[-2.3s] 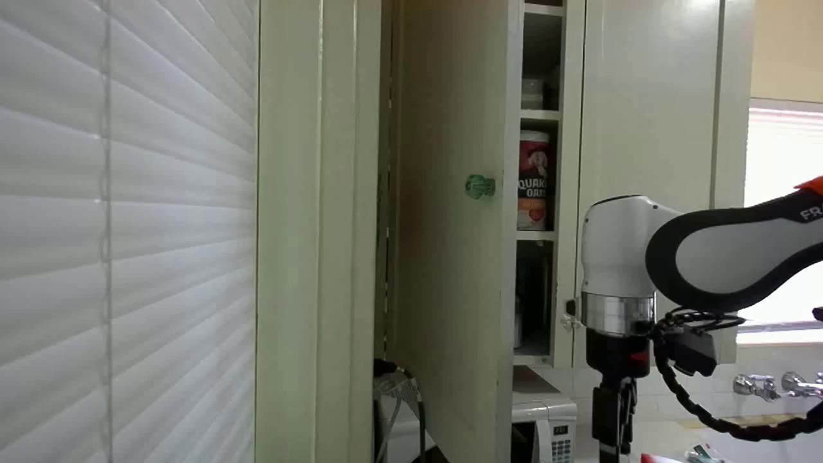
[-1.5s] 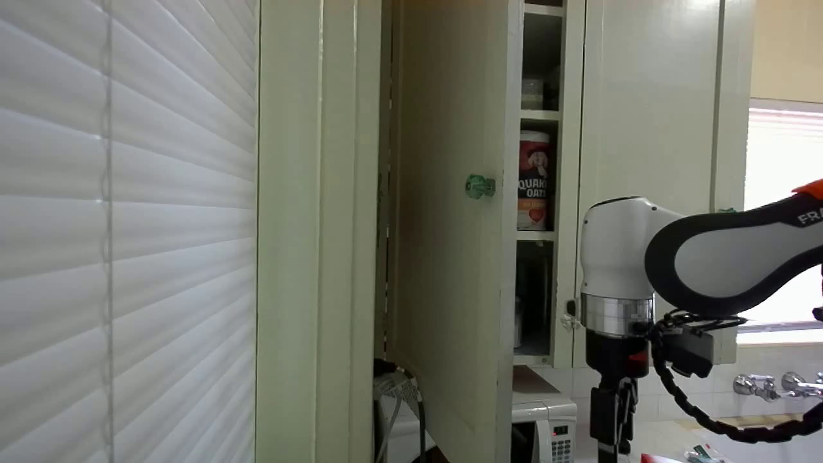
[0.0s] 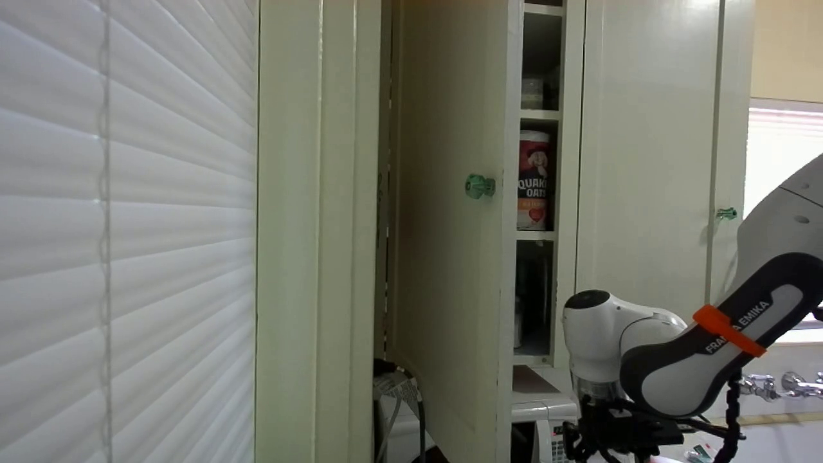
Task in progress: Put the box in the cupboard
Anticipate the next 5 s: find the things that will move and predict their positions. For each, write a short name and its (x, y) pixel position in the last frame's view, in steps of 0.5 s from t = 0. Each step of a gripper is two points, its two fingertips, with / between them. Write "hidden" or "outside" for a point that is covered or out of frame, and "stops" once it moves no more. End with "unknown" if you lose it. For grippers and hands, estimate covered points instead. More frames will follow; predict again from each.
orange and white box: hidden hidden hidden hidden hidden hidden hidden hidden hidden (515, 381) (499, 337)
gripper: outside outside outside outside outside outside outside outside (564, 432)/(557, 431) (527, 347)/(521, 345) (510, 316)/(504, 313)

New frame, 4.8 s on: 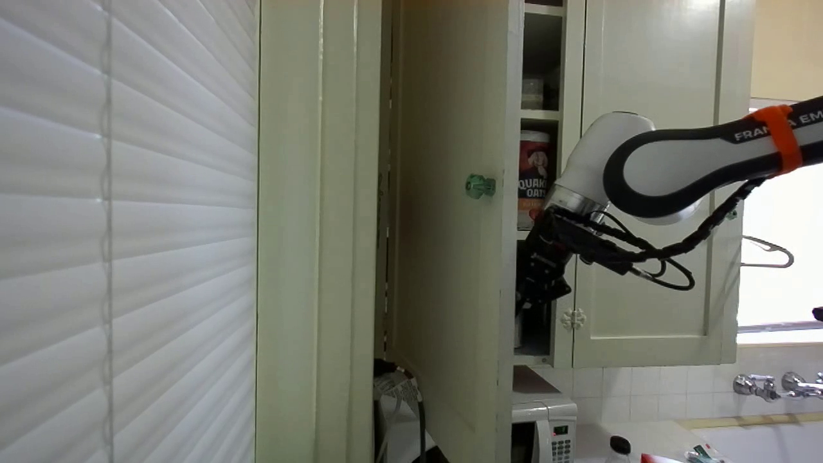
gripper: (511, 315)/(505, 312) (509, 314)/(503, 311) (493, 242)/(487, 239) (487, 200)/(482, 197) (480, 176)/(475, 174) (475, 156)/(471, 154) (488, 149)/(483, 147) (487, 155)/(482, 153) (487, 155)/(482, 153) (487, 156)/(482, 154) (493, 160)/(489, 158)

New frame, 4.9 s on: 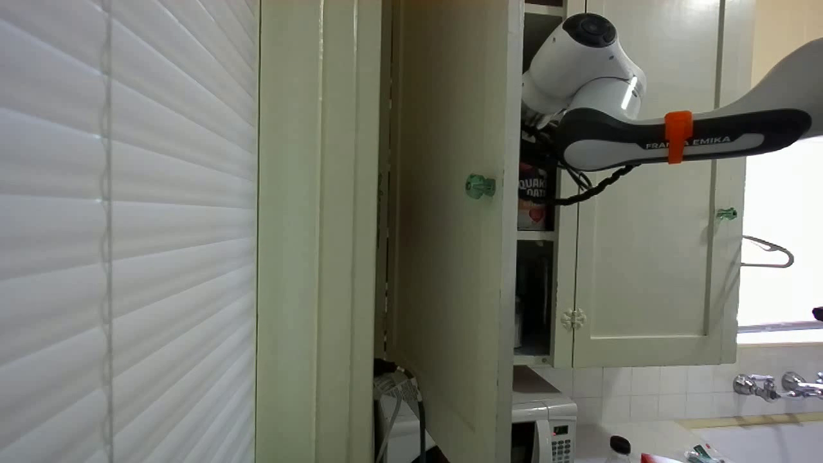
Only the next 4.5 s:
gripper: (491, 160)/(487, 158) (496, 164)/(492, 162) (494, 168)/(490, 166) (492, 169)/(488, 167) (490, 169)/(486, 167) (496, 171)/(479, 165) (530, 161)/(493, 156) (552, 167)/(512, 167) (571, 198)/(531, 194) (601, 233)/(558, 223)

